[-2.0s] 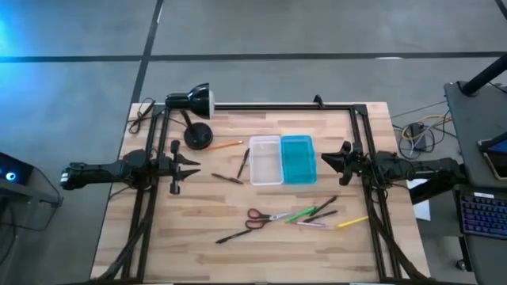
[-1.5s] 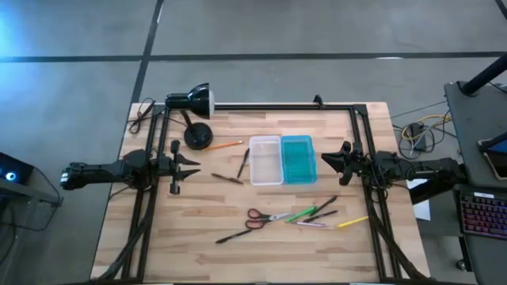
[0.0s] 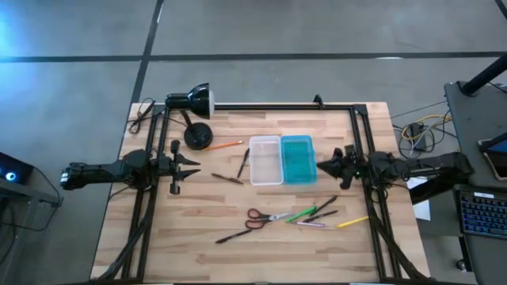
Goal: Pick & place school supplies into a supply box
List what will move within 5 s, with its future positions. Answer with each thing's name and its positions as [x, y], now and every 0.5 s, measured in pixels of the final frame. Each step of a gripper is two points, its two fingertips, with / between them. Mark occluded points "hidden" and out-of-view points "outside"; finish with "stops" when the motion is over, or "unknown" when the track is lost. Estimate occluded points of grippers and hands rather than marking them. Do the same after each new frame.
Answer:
red-handled scissors: [265, 219] [265, 219] [265, 219] hidden hidden hidden hidden hidden [267, 159] stops
robot's right gripper: [316, 168]/[315, 167] [314, 189]/[314, 189] [304, 178]/[305, 177] [285, 207]/[284, 197] [260, 225]/[257, 214] [254, 223]/[254, 213] [257, 217]/[257, 214] [262, 157]/[264, 156] [259, 148]/[261, 147] [254, 142]/[263, 136] [273, 121]/[282, 114]

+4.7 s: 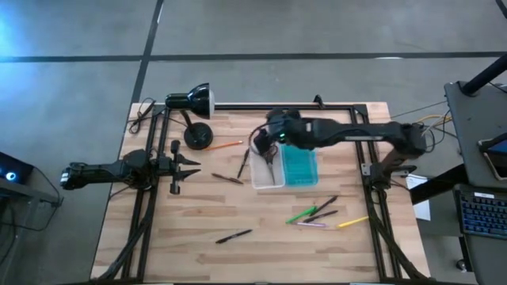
orange pencil: [223, 146] [223, 146] [223, 146] [223, 146] [223, 146] [223, 146] [220, 150] [222, 159] [220, 177] [219, 182] [219, 183]
robot's left gripper: [201, 166]/[201, 170] [194, 144]/[194, 145] [205, 149]/[205, 149] [224, 151]/[226, 154] [236, 144]/[238, 147] [237, 141]/[238, 144] [237, 147]/[239, 150] [242, 162]/[244, 165] [240, 177]/[241, 180] [225, 185]/[227, 188] [207, 188]/[210, 191]
robot's right gripper: [259, 126]/[269, 119] [281, 127]/[291, 120] [280, 132]/[287, 123] [284, 124]/[291, 115] [286, 127]/[293, 118] [287, 127]/[294, 118] [287, 127]/[293, 118] [283, 135]/[289, 125] [279, 152]/[283, 142] [277, 162]/[282, 152] [276, 172]/[282, 161]

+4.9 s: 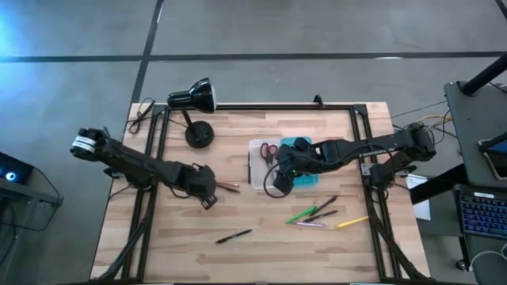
robot's left gripper: [208, 189]/[210, 191] [208, 186]/[210, 189] [203, 176]/[206, 178] [197, 178]/[197, 178] stops
robot's right gripper: [276, 171]/[281, 161] [278, 172]/[283, 162] [278, 172]/[284, 162] [278, 171]/[283, 161] [272, 168]/[278, 159] [271, 169]/[277, 160] [252, 190]/[256, 180] [237, 191]/[239, 181] [234, 193]/[237, 183] [233, 190]/[235, 181] [236, 186]/[237, 182]

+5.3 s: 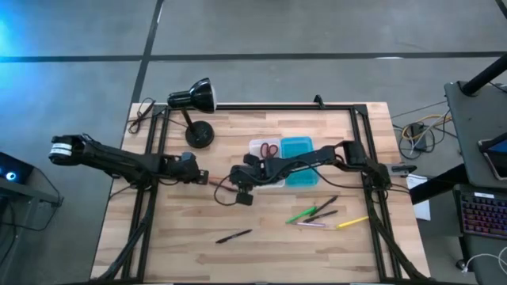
orange pencil: [225, 182] hidden [272, 162] [267, 165] [262, 168] stops
robot's left gripper: [204, 177]/[204, 177] [209, 156]/[209, 156] [212, 157]/[212, 157] [213, 162]/[213, 162] [214, 169]/[214, 169] [216, 185]/[216, 185] stops
robot's right gripper: [238, 182]/[238, 181] [264, 162]/[264, 162] [282, 172]/[282, 172] [275, 173]/[277, 171] [276, 186]/[280, 178] [319, 203]/[319, 194] [333, 213]/[332, 204] [345, 230]/[342, 220] [346, 231]/[344, 219] [346, 232]/[345, 225] [338, 228]/[338, 227]

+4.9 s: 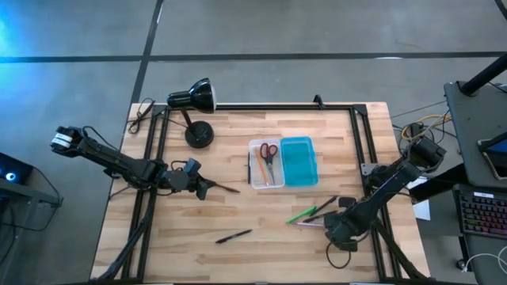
dark brown pen: [224, 187] [224, 187] [224, 187] [224, 187] [224, 187] [224, 187] [224, 187] [224, 187] [224, 187] [226, 187] [235, 184]
yellow pencil: hidden [307, 198] [275, 168] [267, 167] stops
lavender pen: [310, 224] [301, 227] stops
robot's left gripper: [216, 184]/[216, 184] [216, 184]/[216, 184] [216, 184]/[216, 184] [215, 189]/[215, 189] [220, 177]/[220, 177] [225, 174]/[227, 178] [228, 186]/[229, 191] [226, 191]/[226, 196] [224, 184]/[224, 189] [223, 188]/[223, 190] [233, 187]/[233, 187]
robot's right gripper: [342, 228]/[342, 227] [301, 215]/[302, 214] [263, 159]/[264, 158] [256, 165]/[261, 159] [269, 162]/[274, 151] [288, 158]/[293, 147] [296, 162]/[302, 150] [299, 164]/[303, 153] [300, 168]/[305, 156] [300, 168]/[304, 157] [297, 146]/[306, 139]

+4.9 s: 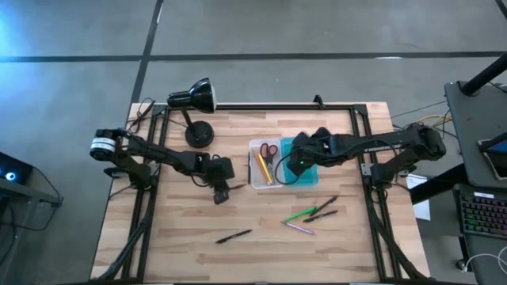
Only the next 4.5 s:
dark brown pen: [231, 188] [260, 156] [277, 168] stops
black pen: [234, 236] [234, 236] [234, 236] [234, 236] [234, 236] [234, 235] [234, 233] [234, 231] [238, 221] [242, 212]
robot's left gripper: [230, 189]/[230, 189] [259, 156]/[259, 156] [261, 169]/[264, 171] [238, 201]/[238, 205] [236, 221]/[237, 226] [241, 234]/[242, 239] [237, 227]/[239, 232] [233, 228]/[234, 233] [231, 227]/[232, 230] [246, 212]/[246, 212]
robot's right gripper: [296, 152]/[304, 144] [304, 131]/[315, 129] [302, 141]/[312, 136] [299, 170]/[305, 160] [309, 181]/[314, 170] [317, 178]/[320, 166] [319, 173]/[323, 162] [320, 175]/[324, 164] [319, 175]/[324, 164] [322, 157]/[330, 149]

